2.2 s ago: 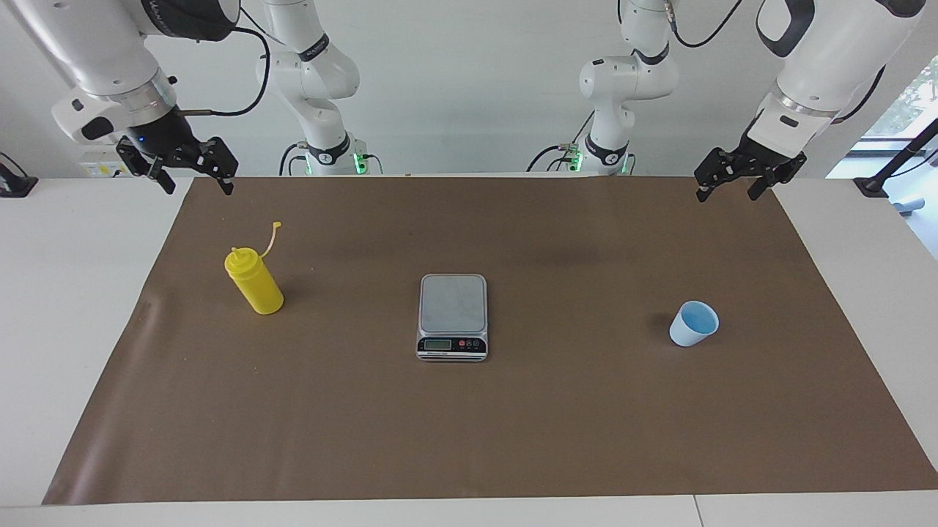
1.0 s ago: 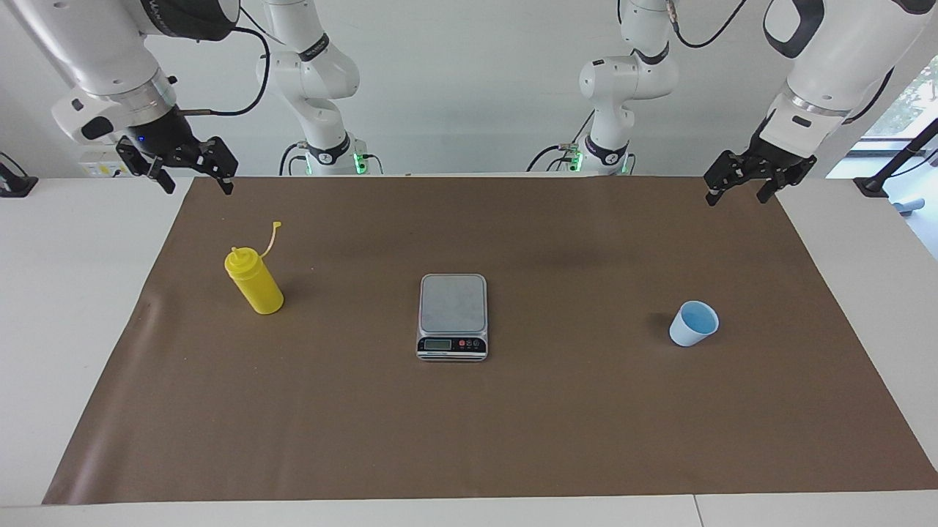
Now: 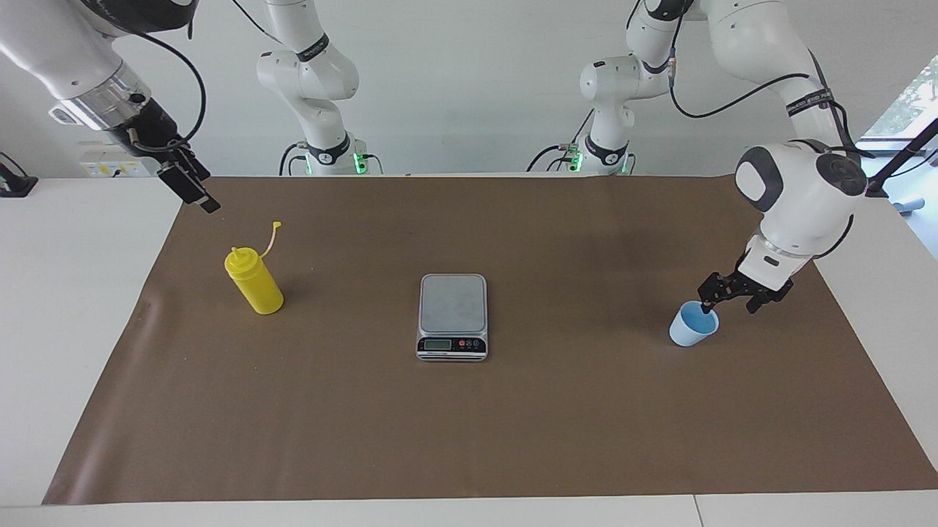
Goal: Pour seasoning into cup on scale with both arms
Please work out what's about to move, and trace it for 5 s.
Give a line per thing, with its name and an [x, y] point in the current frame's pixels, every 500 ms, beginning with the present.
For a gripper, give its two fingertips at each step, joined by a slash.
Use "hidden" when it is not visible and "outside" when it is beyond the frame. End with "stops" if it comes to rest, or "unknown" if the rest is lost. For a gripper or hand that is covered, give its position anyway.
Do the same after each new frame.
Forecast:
light blue cup: [693, 324] [691, 321] [689, 318] [676, 309] [604, 298] [508, 294] [468, 299] [454, 297] stops
robot's left gripper: [707, 310]/[749, 309] [701, 315]/[736, 315] [701, 319]/[709, 319] [699, 314]/[701, 314] [615, 296]/[617, 296] [519, 289]/[520, 288] [473, 294]/[474, 293] [465, 290]/[466, 289] [454, 293]/[476, 283] [470, 265]/[508, 252] [548, 283]/[588, 274]
robot's right gripper: [206, 178]/[214, 207] [213, 185]/[197, 223] [206, 211]/[194, 250] [184, 237]/[174, 276] [207, 258]/[200, 294] [229, 269]/[221, 304] [246, 270]/[239, 305] [257, 271]/[252, 306] [257, 273]/[251, 307] [263, 278]/[259, 304] [265, 285]/[261, 304]

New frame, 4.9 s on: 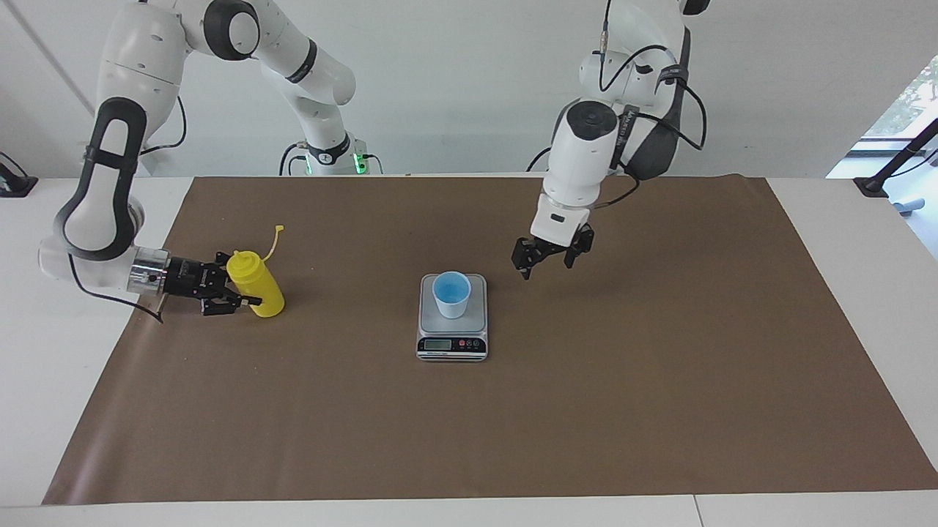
yellow squeeze bottle: [256, 283] [257, 288] [299, 280] [338, 278] [356, 283] [363, 284] [368, 283] [373, 288] [384, 297] stops
robot's left gripper: [530, 277]/[569, 267] [624, 285]/[667, 278] [697, 253]/[743, 250] [715, 222]/[765, 221] [700, 206]/[749, 208] stops
robot's right gripper: [264, 283]/[261, 302] [265, 287]/[261, 307] [309, 277]/[305, 298] [331, 277]/[327, 298] [347, 281]/[345, 301] [352, 278]/[351, 298] [353, 275]/[352, 295] [362, 286]/[360, 306] [372, 289]/[370, 309] stops

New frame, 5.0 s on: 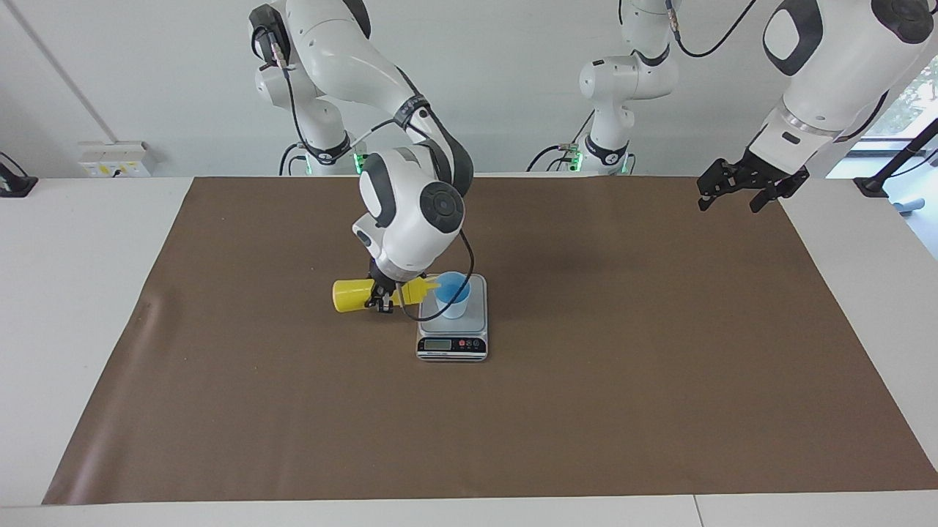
yellow squeeze bottle: [383, 293] [307, 250] [228, 233] [221, 250] [234, 272] [242, 280] [251, 282] stops
robot's right gripper: [369, 285]/[369, 305] [299, 249]/[301, 270] [212, 228]/[207, 247] [241, 250]/[232, 269] [245, 276]/[235, 293] [252, 280]/[243, 297] [263, 283]/[254, 300] [261, 274]/[244, 305] [234, 251]/[217, 283] [195, 240]/[182, 271] [206, 237]/[218, 263]

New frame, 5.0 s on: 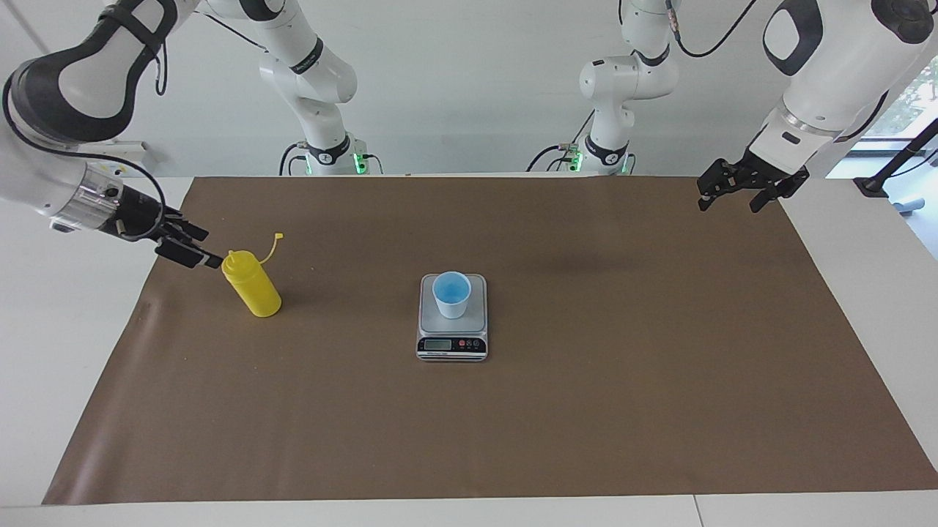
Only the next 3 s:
robot's right gripper: [205, 237]/[219, 262] [211, 209]/[246, 222] [205, 192]/[248, 192] [187, 188]/[236, 188] stops

